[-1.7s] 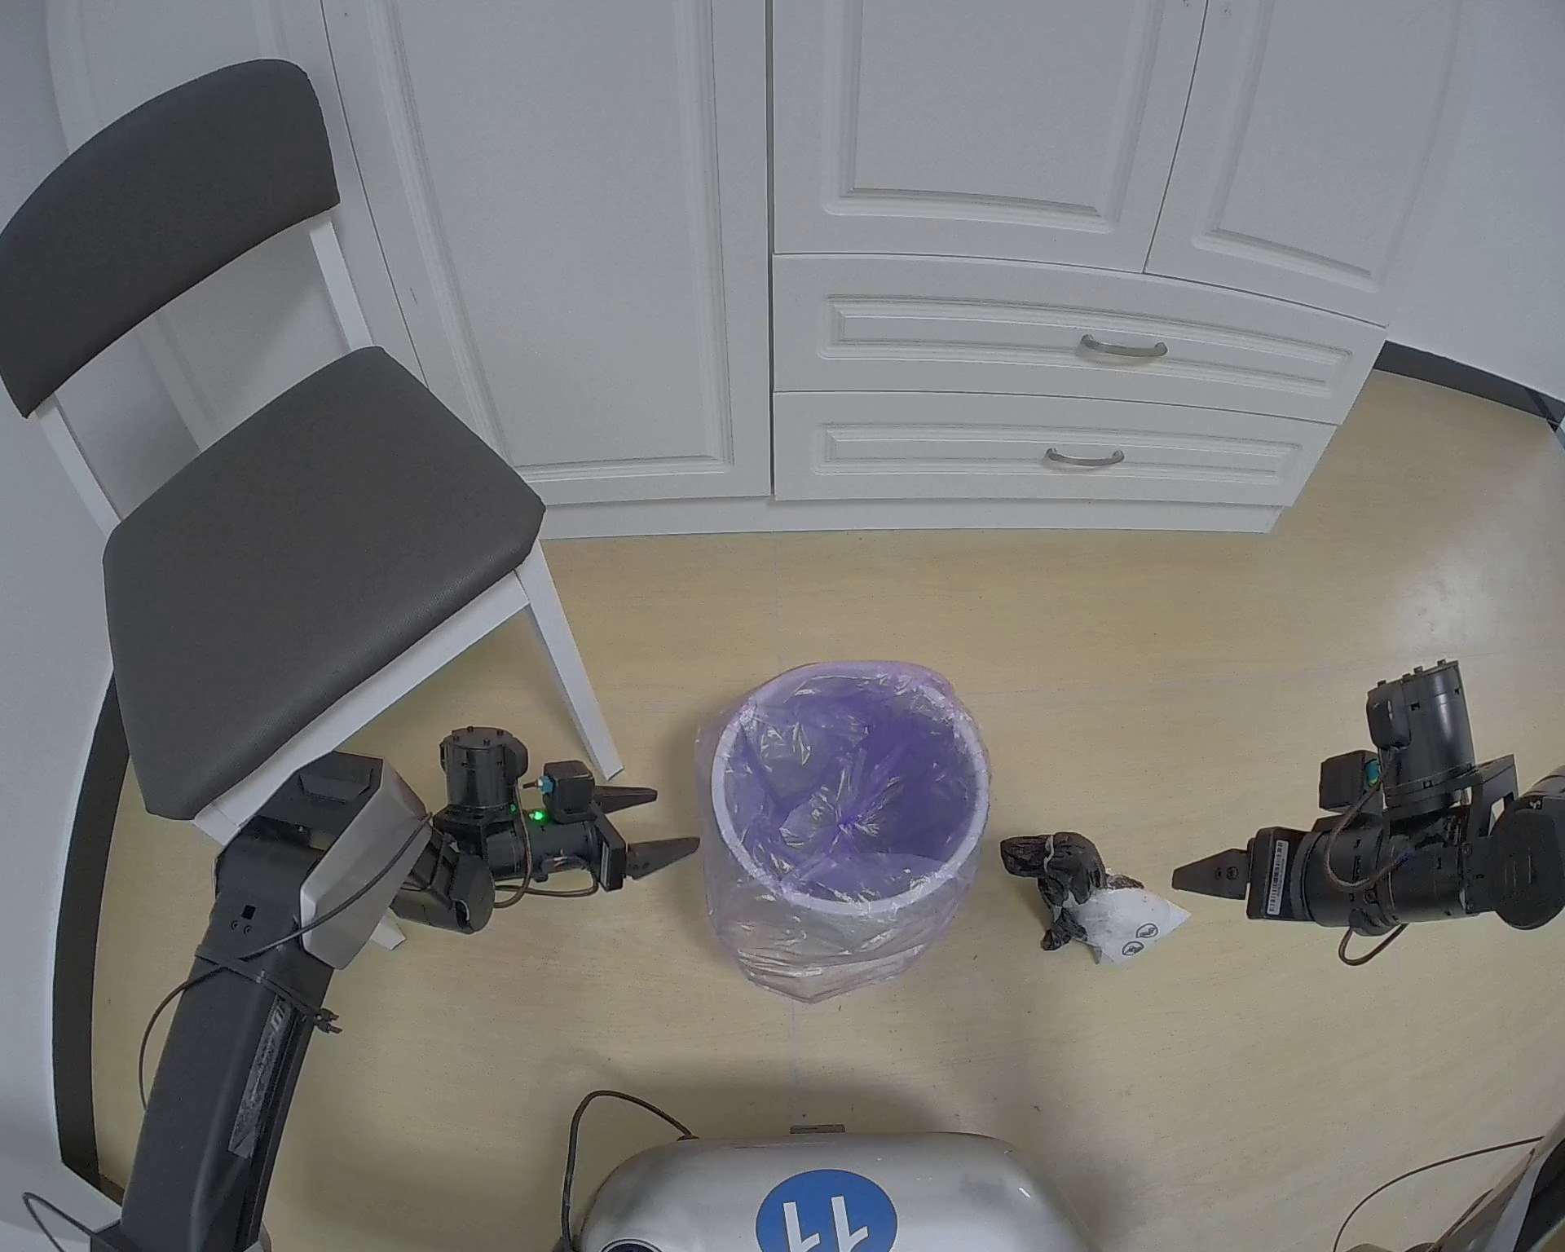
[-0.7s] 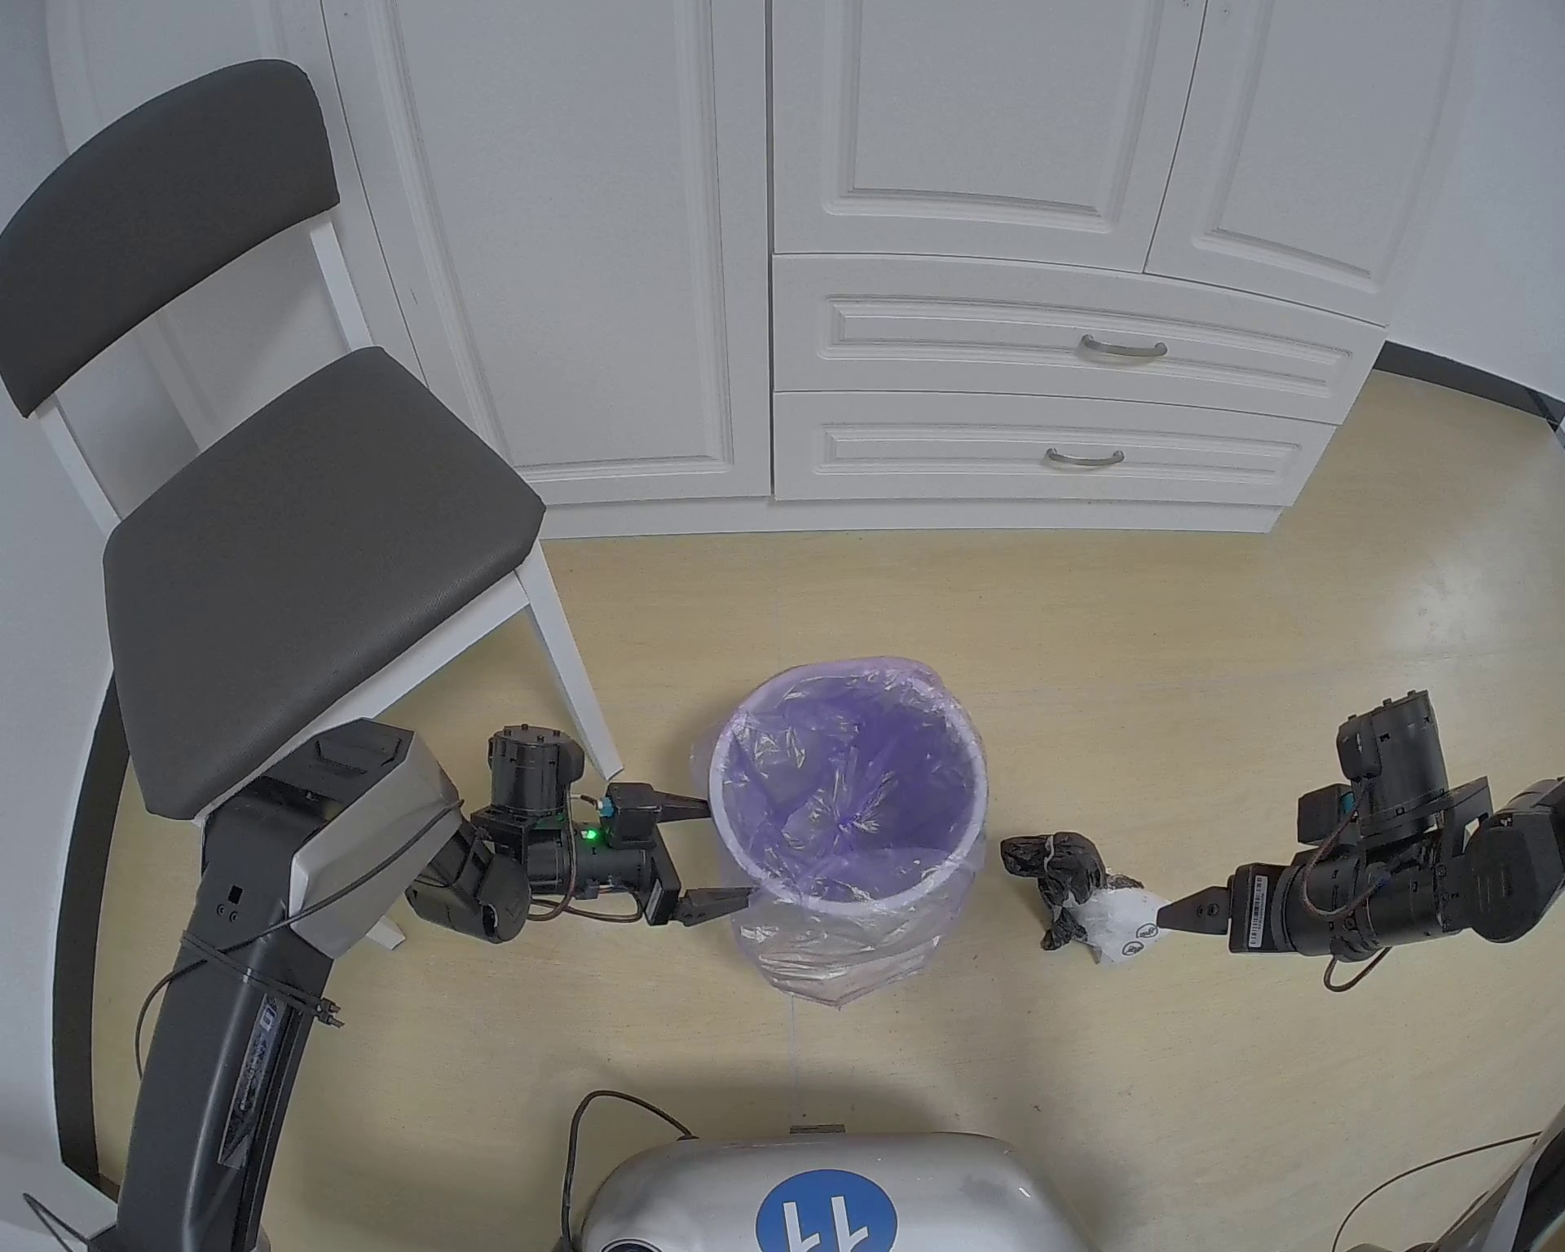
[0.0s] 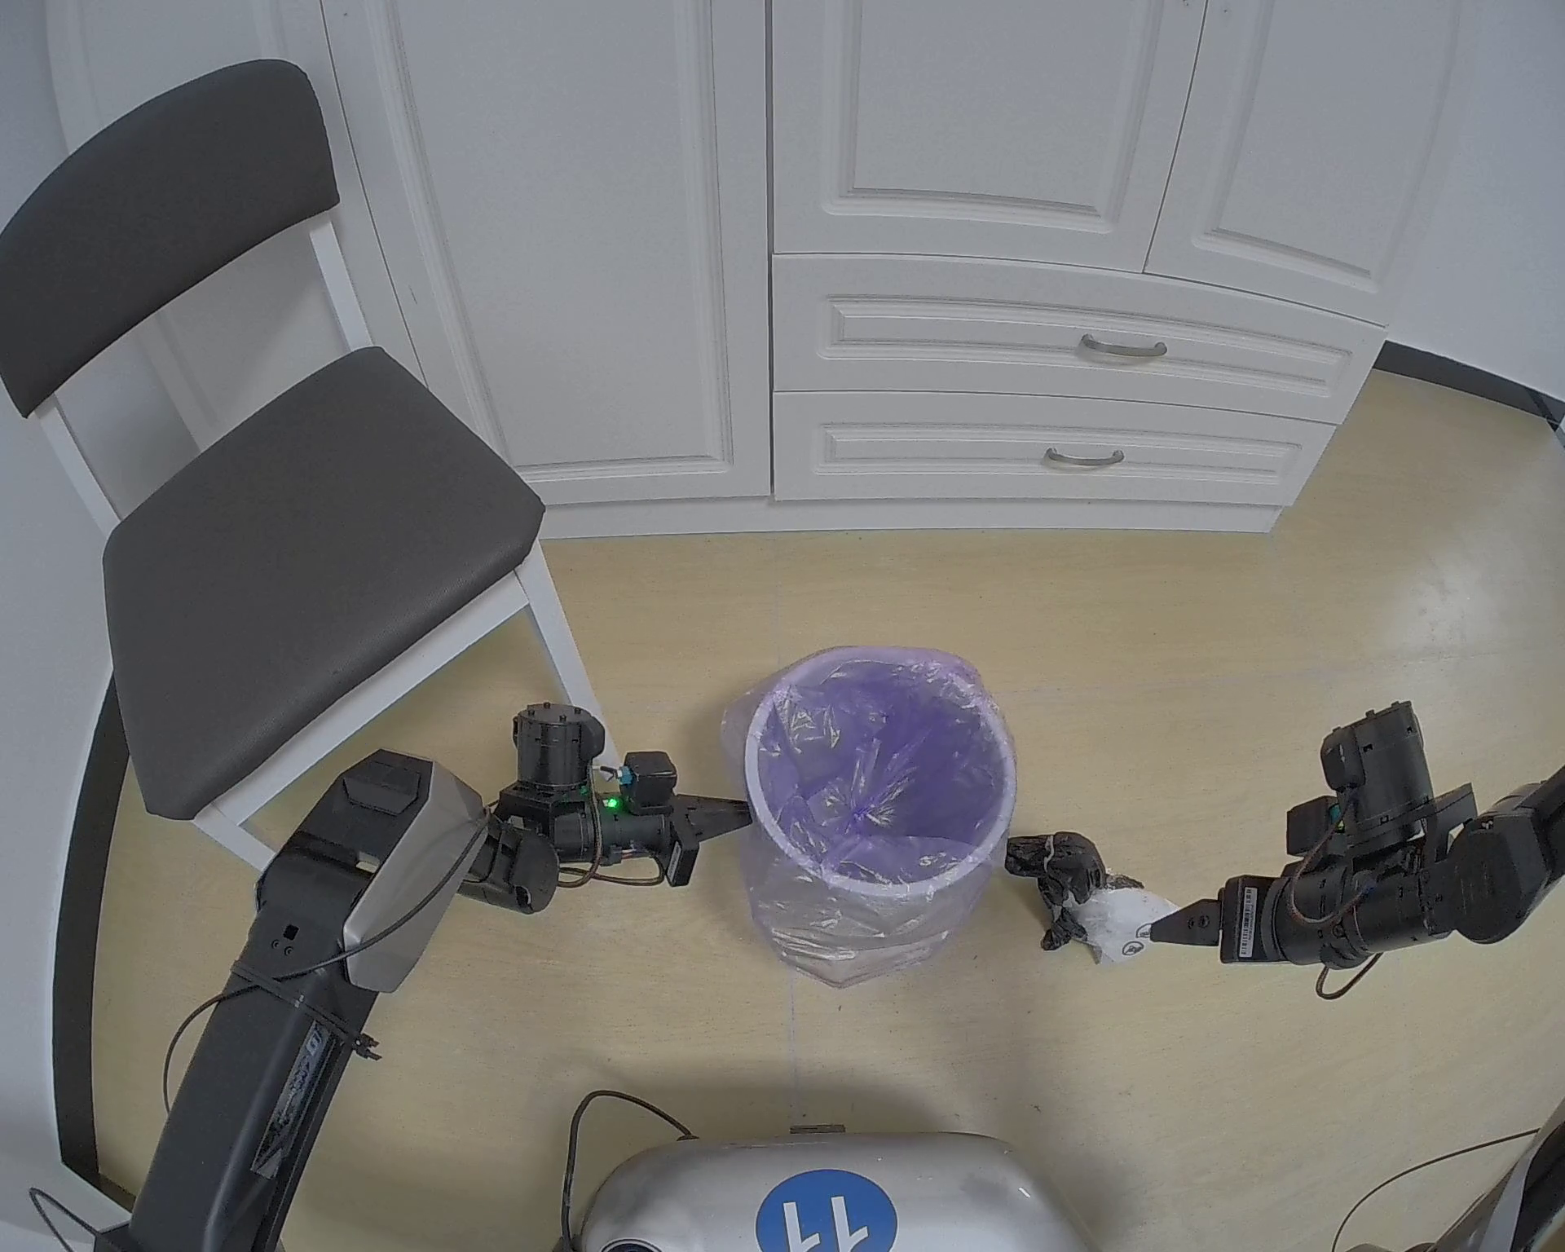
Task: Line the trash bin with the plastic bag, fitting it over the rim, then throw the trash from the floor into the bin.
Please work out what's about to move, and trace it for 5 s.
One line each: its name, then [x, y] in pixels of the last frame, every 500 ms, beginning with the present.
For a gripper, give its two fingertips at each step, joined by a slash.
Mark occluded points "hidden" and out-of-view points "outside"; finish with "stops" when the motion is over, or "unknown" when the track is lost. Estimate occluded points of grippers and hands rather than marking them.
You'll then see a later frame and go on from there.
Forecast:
robot's left gripper: [746, 814]/[749, 818] [709, 781]/[743, 839] [662, 809]/[707, 879] [711, 858]/[752, 941] [732, 857]/[773, 924] [721, 843]/[723, 846] [700, 813]/[703, 817] [737, 806]/[744, 813] [711, 788]/[765, 840] [636, 839]/[701, 890] [533, 820]/[616, 881]
robot's right gripper: [1159, 935]/[1256, 938] [1152, 948]/[1250, 951] [1149, 952]/[1247, 954] [1148, 957]/[1246, 957] [1145, 962]/[1244, 961] [1145, 963]/[1243, 962] [1144, 964]/[1243, 963] [1135, 978]/[1234, 974] [1133, 981]/[1233, 977] [1142, 974]/[1241, 968] [1170, 957]/[1271, 941]

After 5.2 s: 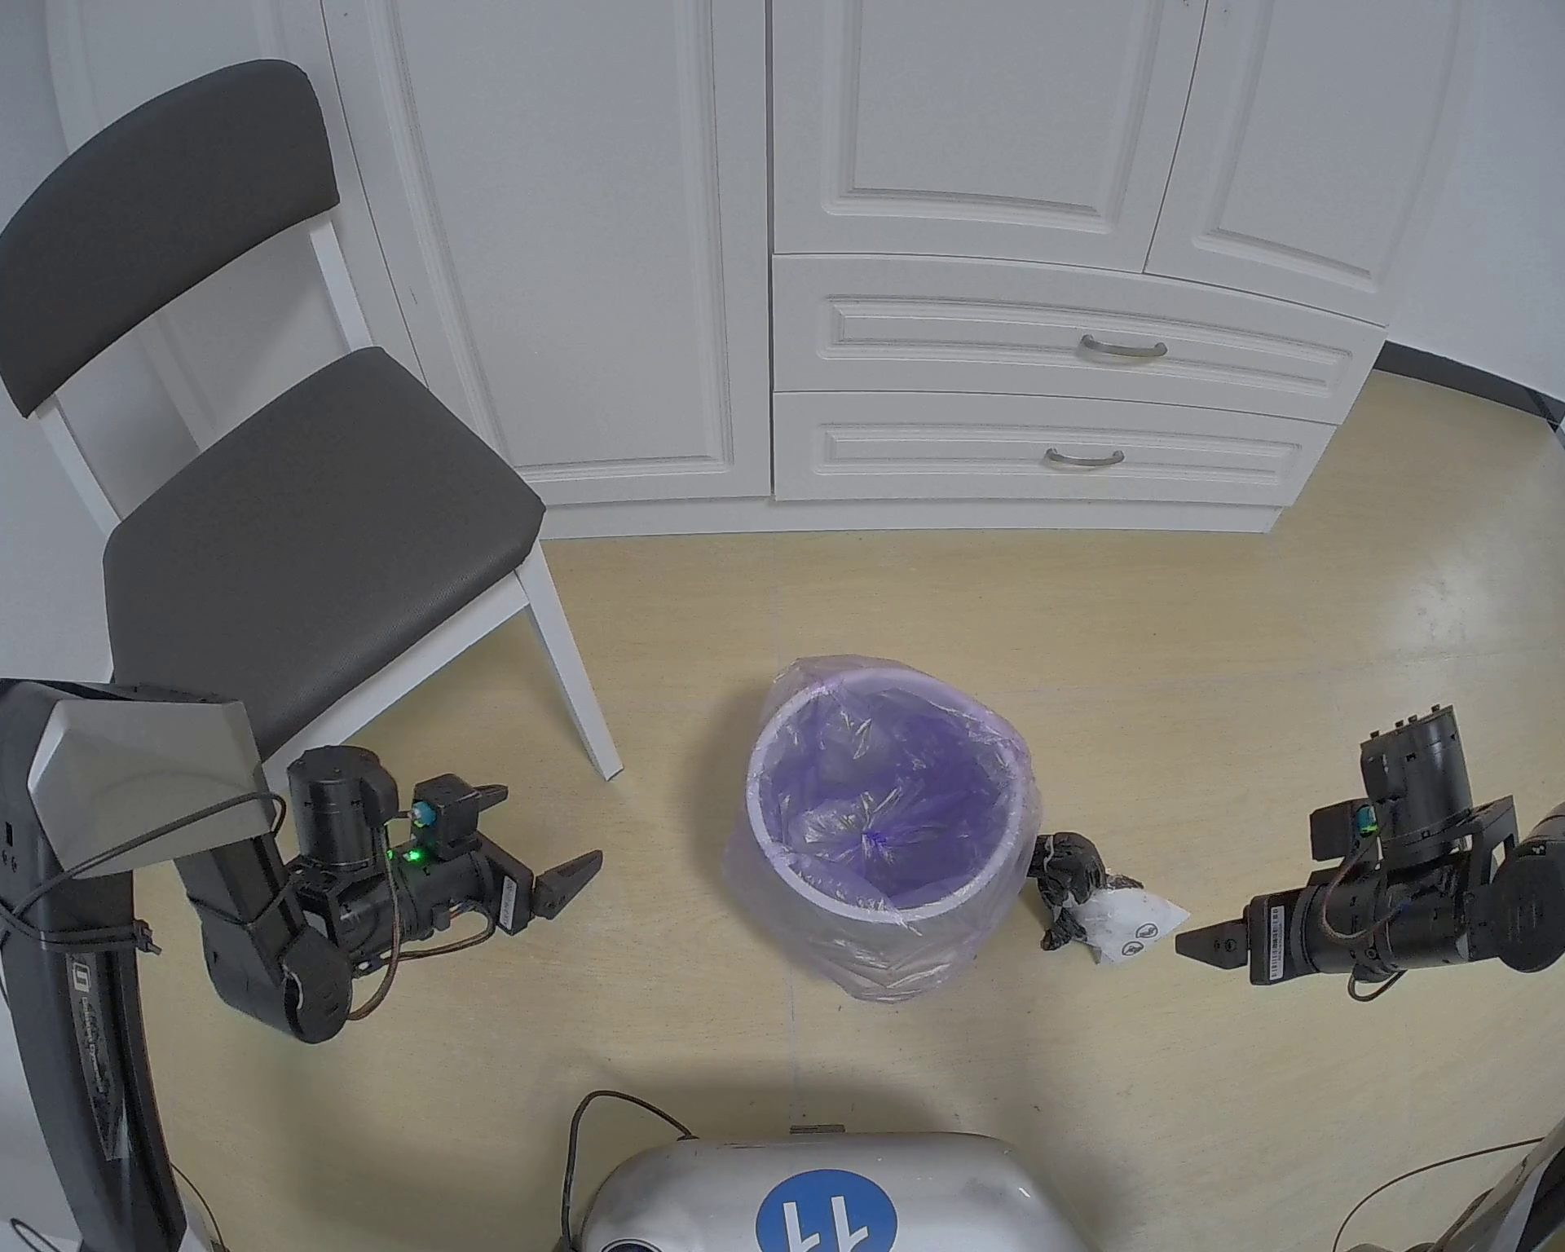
robot's left gripper: [506, 800]/[597, 861] [488, 800]/[585, 855] [473, 791]/[579, 843] [475, 837]/[584, 891] [456, 870]/[572, 910] [485, 753]/[602, 799] [495, 860]/[609, 901] [485, 833]/[605, 871] [483, 790]/[616, 826] [465, 759]/[602, 790] [470, 760]/[608, 793]
robot's right gripper: [1184, 944]/[1286, 923] [1213, 912]/[1313, 887] [1238, 915]/[1338, 880] [1281, 884]/[1380, 846] [1299, 867]/[1397, 830] [1300, 870]/[1399, 832] [1306, 857]/[1405, 822] [1297, 742]/[1398, 730] [1249, 700]/[1352, 686] [1238, 723]/[1335, 712] [1246, 739]/[1338, 732]

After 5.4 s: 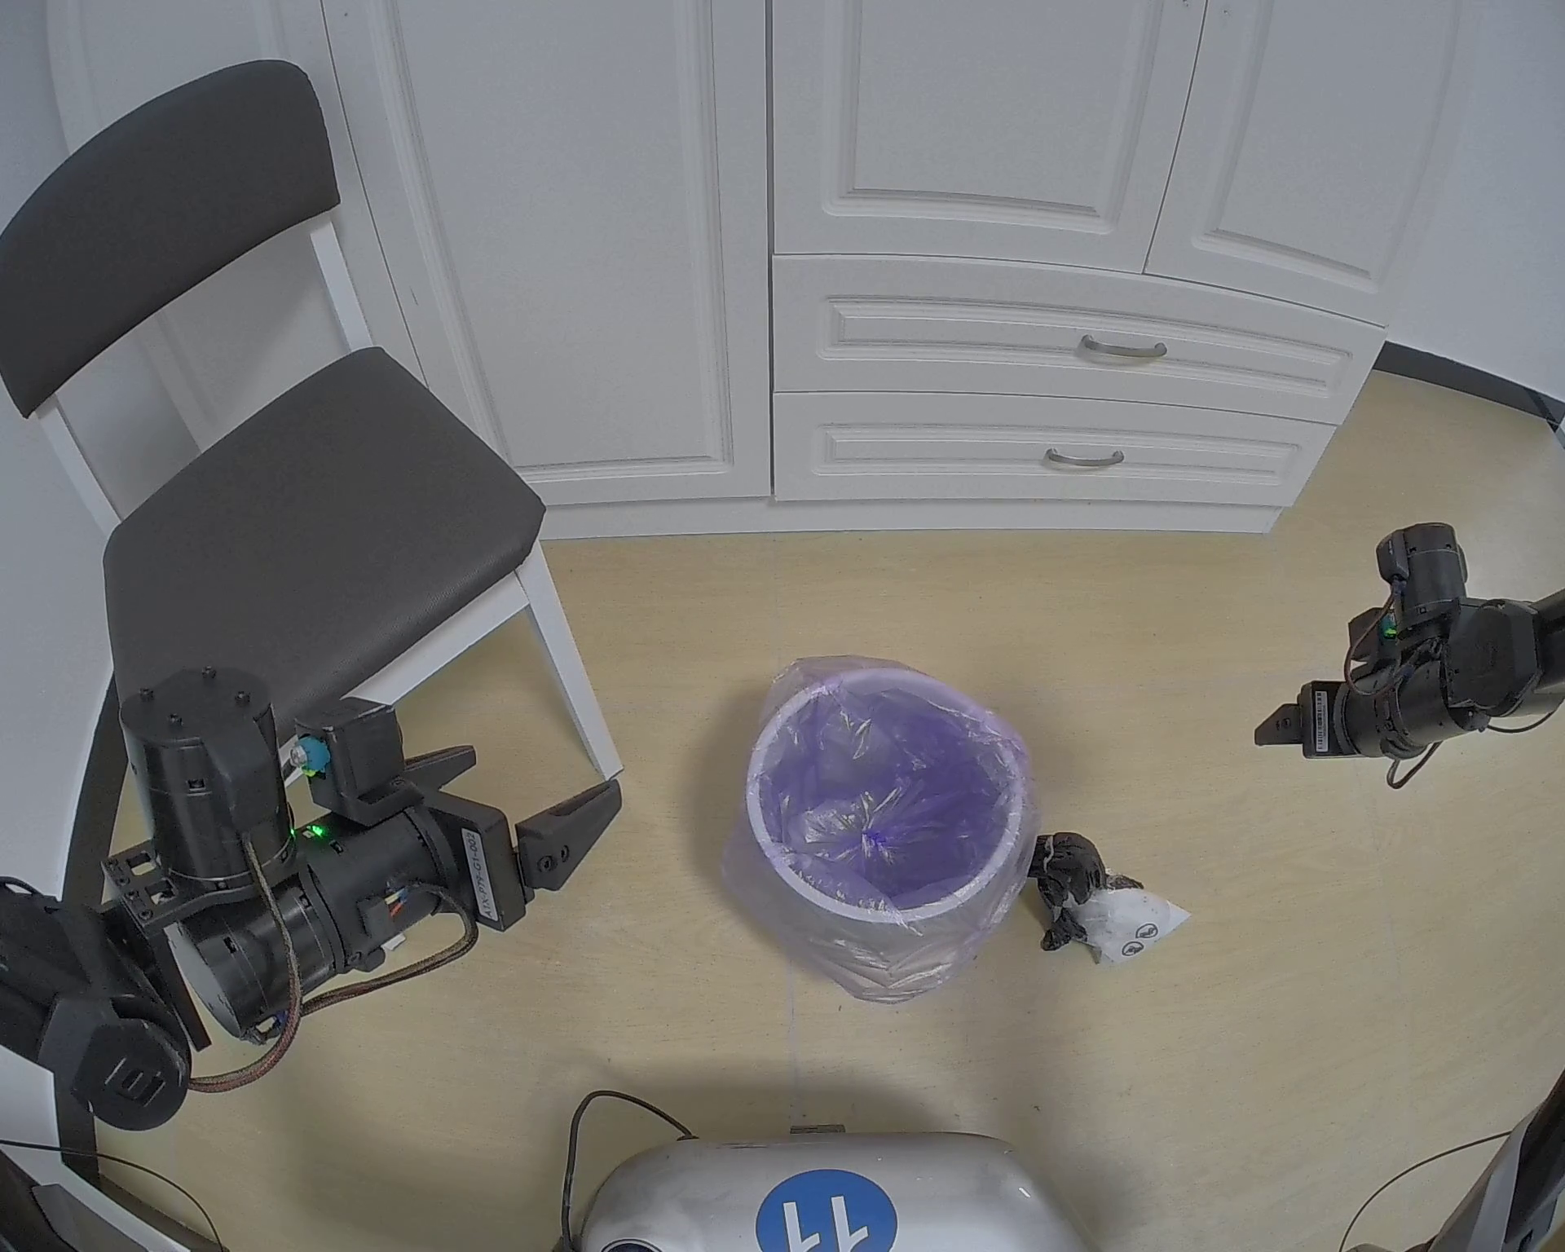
crumpled black and white trash: [1091, 897] [1091, 897] [1091, 897] [1091, 897] [1091, 897] [1091, 897] [1092, 900] [1095, 905] [1133, 820] [1171, 736] [1167, 640]
robot's left gripper: [474, 764]/[612, 798] [475, 766]/[614, 800] [477, 768]/[615, 803] [480, 771]/[618, 806] [482, 773]/[619, 807] [481, 771]/[619, 805] [475, 769]/[614, 801] [463, 765]/[604, 794] [445, 743]/[588, 774] [420, 713]/[568, 743] [387, 671]/[537, 700]
robot's right gripper: [1264, 739]/[1353, 738] [1267, 753]/[1352, 756] [1251, 783]/[1332, 787] [1220, 806]/[1299, 815] [1148, 827]/[1222, 843] [1106, 844]/[1179, 854] [1078, 904]/[1145, 903] [1121, 894]/[1125, 894] [1154, 833]/[1158, 834] [1215, 730]/[1219, 731] [1239, 614]/[1243, 616]

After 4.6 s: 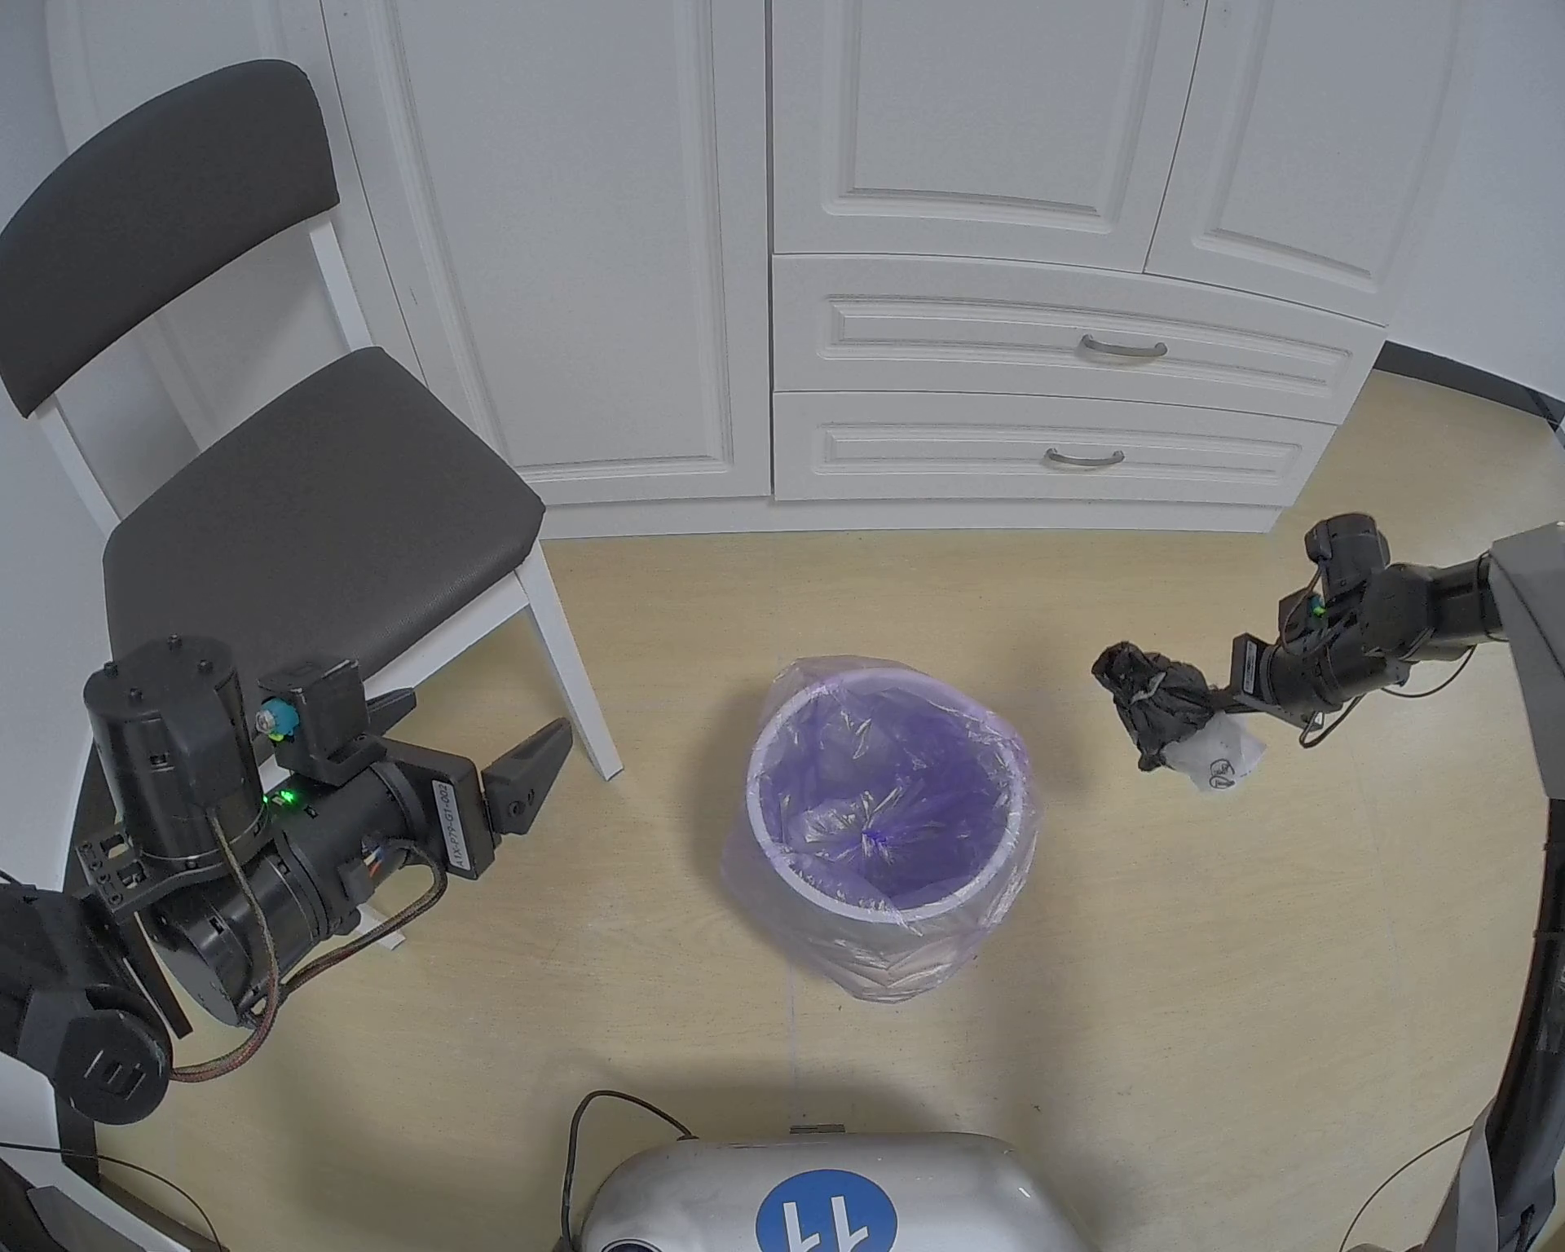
crumpled black and white trash: [1179, 719] [1150, 629] [1066, 577] [897, 621] [856, 763] [853, 805] [839, 822] stops
robot's left gripper: [416, 706]/[564, 736] [379, 662]/[531, 691] [363, 645]/[515, 674] [357, 636]/[509, 663] [355, 635]/[506, 661] [365, 645]/[517, 674] [374, 655]/[526, 685] [375, 661]/[527, 692] [290, 641]/[438, 656] [129, 538]/[271, 547] outside/[68, 515]
robot's right gripper: [1219, 708]/[1222, 709] [1232, 598]/[1237, 600] [1127, 570]/[1132, 572] [966, 614]/[971, 617] [907, 751]/[912, 753] [898, 795]/[909, 799] [862, 787]/[941, 818] [904, 736]/[989, 760] [1086, 646]/[1182, 667] [1281, 483]/[1368, 520] [1516, 367]/outside

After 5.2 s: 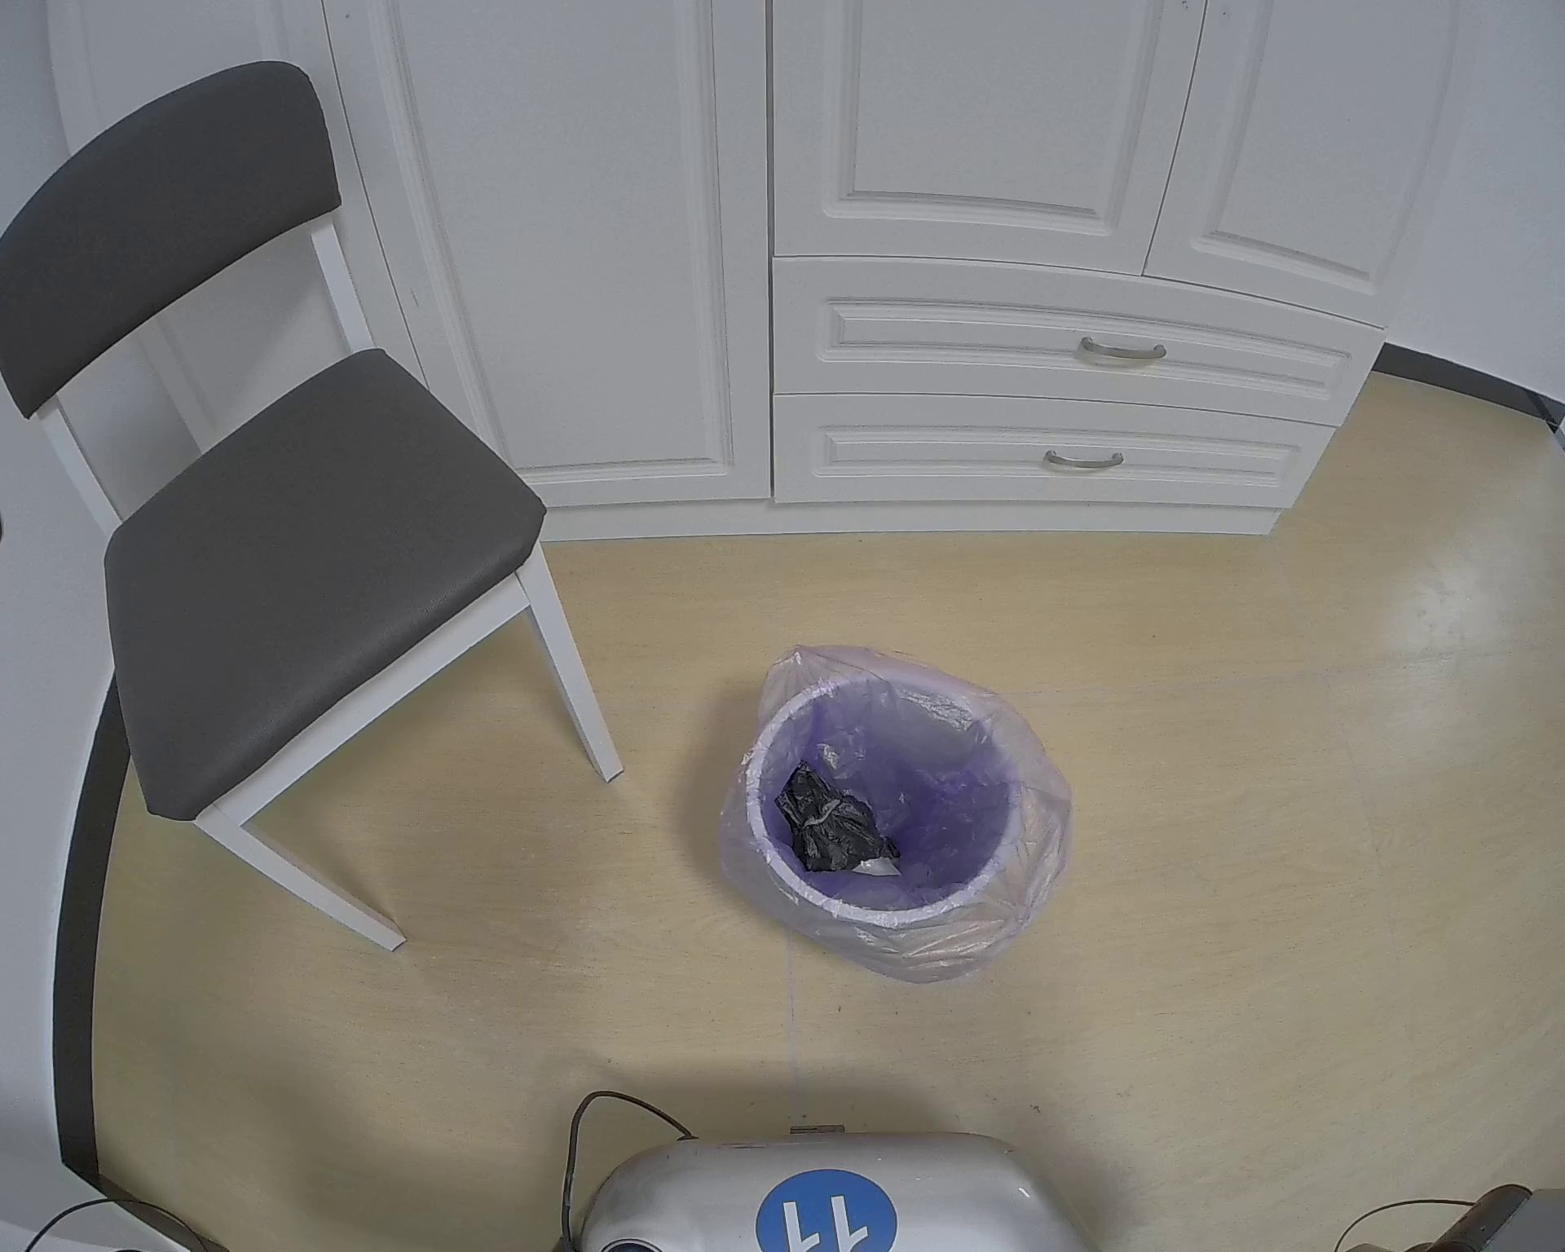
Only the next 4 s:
robot's left gripper: outside outside outside outside outside/[17, 1009] [16, 1023]/[120, 1060] [42, 1036]/[152, 1085] [67, 1053]/[181, 1110] [67, 1052]/[181, 1109]
robot's right gripper: outside outside outside outside [1554, 979]/outside [1476, 1046]/[1554, 991] [1459, 1067]/[1538, 998] [1449, 1079]/[1531, 1002] [1460, 1061]/[1544, 1009]

